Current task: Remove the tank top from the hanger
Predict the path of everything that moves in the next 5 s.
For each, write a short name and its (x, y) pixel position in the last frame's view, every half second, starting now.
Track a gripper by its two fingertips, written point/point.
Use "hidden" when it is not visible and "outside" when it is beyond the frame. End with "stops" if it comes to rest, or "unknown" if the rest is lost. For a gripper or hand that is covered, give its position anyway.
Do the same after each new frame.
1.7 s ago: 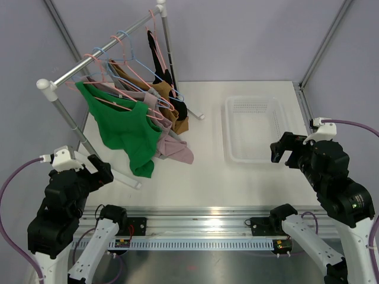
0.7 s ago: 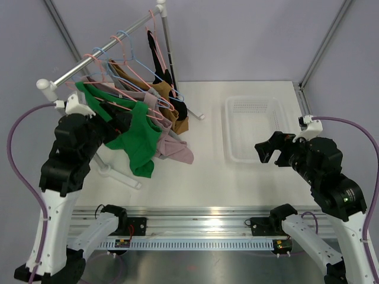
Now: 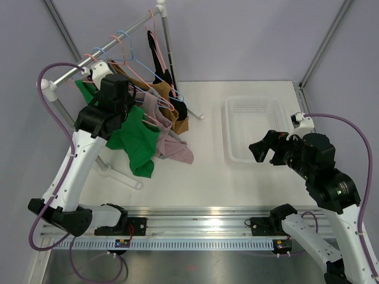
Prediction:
green tank top: (124, 130) (126, 136) (128, 143) (132, 158) (145, 163) (157, 165) (163, 166) (171, 168) (179, 172) (189, 181) (200, 186)
pink wire hanger: (112, 97) (108, 99) (106, 106) (122, 149) (150, 163) (173, 170) (179, 169) (179, 167) (171, 150) (159, 112) (140, 103)
robot's left gripper: (120, 99)/(126, 96) (115, 98)/(116, 98) (110, 104)/(110, 104) (125, 153)/(125, 153) (161, 183)/(161, 183) (176, 176)/(176, 176) (182, 179)/(182, 179) (180, 181)/(180, 181) (167, 177)/(167, 178) (165, 123)/(165, 123) (147, 121)/(148, 121)
robot's right gripper: (250, 145)/(271, 145) (248, 145)/(269, 145) (247, 144)/(267, 144) (238, 142)/(256, 140) (202, 159)/(214, 154) (191, 159)/(203, 155) (200, 148)/(202, 147) (222, 141)/(223, 141) (220, 137)/(221, 137) (213, 160)/(213, 160) (214, 163)/(223, 158)

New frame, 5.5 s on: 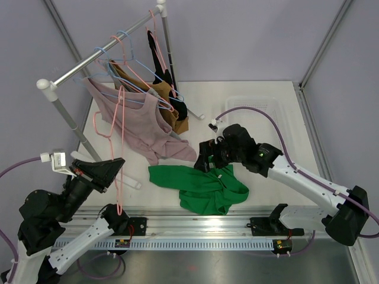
green tank top: (203, 188) (203, 188) (203, 188) (202, 188) (202, 188) (202, 188) (203, 163) (221, 130) (253, 107) (256, 107) (254, 133)
pink wire hanger: (116, 142) (103, 139) (99, 113) (97, 100) (97, 103) (97, 105) (97, 105) (98, 105) stops
robot's left gripper: (123, 158)/(123, 158) (109, 146)/(109, 146) (111, 109)/(111, 109) (99, 95)/(100, 95) (107, 106)/(108, 104) (96, 125)/(107, 109) (83, 161)/(105, 155) (71, 167)/(96, 165) (91, 137)/(114, 138) (102, 115)/(122, 112) (109, 100)/(132, 92)
robot's right gripper: (195, 166)/(211, 160) (194, 162)/(211, 156) (194, 162)/(211, 156) (194, 162)/(211, 157) (188, 178)/(204, 169) (190, 192)/(206, 181) (198, 179)/(198, 179) (242, 102)/(242, 102) (263, 78)/(263, 78) (271, 72)/(271, 72) (252, 115)/(273, 119)

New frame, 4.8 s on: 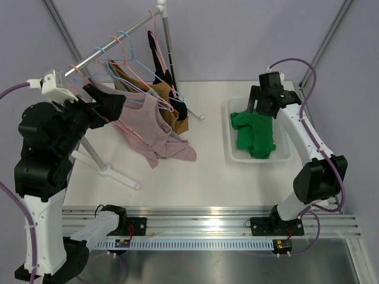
pink wire hanger: (99, 103) (99, 102) (99, 101) (99, 101) (99, 102) (98, 104) (97, 106) (95, 109) stops
mauve tank top: (142, 124) (143, 125) (144, 126) (146, 127) (150, 132) (151, 133) (152, 134) (152, 136) (159, 156) (163, 167) (164, 168)
blue wire hanger: (119, 87) (119, 87) (120, 87) (123, 86) (127, 85) (126, 85) (123, 85) (118, 93) (131, 131) (160, 161) (163, 162)
robot's left gripper: (102, 102)/(124, 95) (113, 102)/(138, 92) (122, 95)/(142, 87) (135, 92)/(140, 90) (132, 89)/(132, 89) (122, 87)/(122, 87) (120, 92)/(120, 92) (125, 101)/(125, 101) (135, 140)/(135, 140) (159, 174)/(159, 174) (161, 174)/(161, 174)
robot's right gripper: (254, 110)/(274, 113) (253, 106)/(275, 111) (241, 127)/(259, 130) (239, 128)/(257, 130) (238, 129)/(255, 131) (236, 130)/(253, 131) (235, 130)/(251, 130) (234, 130)/(250, 131) (224, 132)/(236, 130) (189, 155)/(201, 150) (182, 146)/(194, 145)

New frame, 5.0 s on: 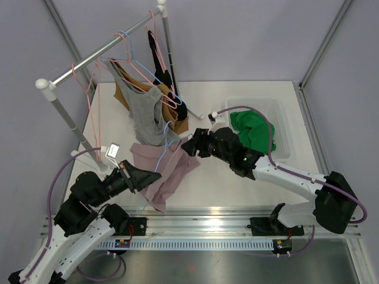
pink wire hanger: (94, 110) (93, 110) (94, 110) (97, 107) (97, 106) (98, 105) (98, 104) (98, 102) stops
mauve tank top: (164, 168) (165, 168) (165, 167) (166, 166) (170, 166) (175, 164) (174, 169) (173, 176) stops
blue wire hanger: (163, 162) (162, 163) (161, 163) (161, 160) (165, 130) (155, 88) (130, 70) (114, 77) (115, 83) (115, 89) (112, 91)
robot's left gripper: (161, 174)/(161, 174) (161, 174)/(161, 174) (158, 175)/(158, 175) (157, 175)/(157, 175) (160, 154)/(160, 154) (158, 111)/(158, 111) (143, 101)/(143, 101) (129, 117)/(129, 117) (128, 122)/(128, 122) (126, 107)/(126, 107) (126, 94)/(126, 94)
robot's right gripper: (182, 146)/(193, 145) (182, 141)/(187, 140) (189, 137)/(189, 137) (195, 132)/(195, 132) (192, 148)/(192, 148) (215, 166)/(215, 166) (226, 173)/(226, 173) (210, 167)/(224, 162) (206, 164)/(221, 159) (204, 161)/(219, 157) (203, 160)/(218, 155)

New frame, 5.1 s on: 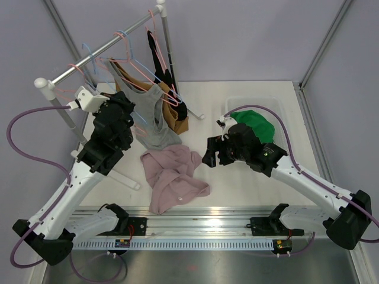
pink wire hanger: (98, 99) (95, 99) (94, 107) (93, 110) (92, 110) (92, 110) (93, 109) (94, 108) (95, 107) stops
mauve tank top: (173, 176) (173, 176) (173, 176) (173, 176) (185, 167) (241, 113) (255, 116) (251, 127) (249, 131) stops
blue wire hanger: (110, 90) (108, 95) (109, 95) (104, 99) (105, 99) (105, 99) (106, 98) (107, 98) (107, 97) stops
robot's left gripper: (120, 92)/(120, 92) (118, 98)/(118, 98) (109, 111)/(120, 94) (104, 126)/(113, 114) (91, 154)/(107, 152) (77, 159)/(97, 159) (90, 123)/(114, 122) (109, 91)/(137, 86) (127, 87)/(152, 82) (135, 83)/(152, 78) (138, 83)/(143, 81)
robot's right gripper: (203, 160)/(218, 156) (199, 161)/(214, 157) (183, 175)/(199, 166) (175, 181)/(183, 176) (192, 158)/(192, 158) (250, 95)/(250, 95) (261, 101)/(261, 101) (250, 118)/(271, 121) (248, 114)/(268, 117) (243, 128)/(262, 129) (242, 131)/(259, 131)

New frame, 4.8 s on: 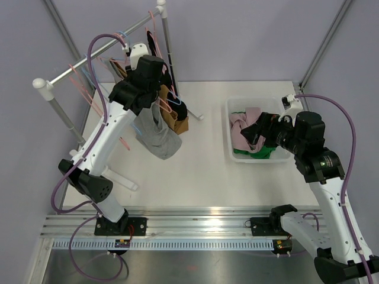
grey tank top: (150, 118) (151, 122) (151, 124) (152, 134) (156, 143) (162, 153) (166, 157) (168, 155) (162, 158) (171, 159) (184, 172)
pink wire hanger: (134, 78) (134, 80) (127, 80) (130, 100) (149, 128) (167, 153) (168, 161) (165, 165) (161, 125) (135, 78) (105, 68)
robot's left gripper: (139, 85)/(148, 82) (136, 81)/(137, 81) (127, 77)/(127, 77) (127, 87)/(127, 87) (138, 138)/(138, 138) (172, 168)/(172, 168) (169, 167)/(169, 167) (163, 173)/(163, 173) (156, 146)/(157, 146) (142, 96)/(142, 96) (117, 90)/(117, 90)
robot's right gripper: (243, 131)/(260, 131) (241, 132)/(259, 132) (241, 132)/(259, 132) (240, 133)/(257, 133) (226, 133)/(236, 129) (196, 143)/(208, 137) (202, 138)/(202, 138) (222, 126)/(222, 126) (206, 143)/(206, 143) (227, 164)/(227, 164) (222, 168)/(223, 168)

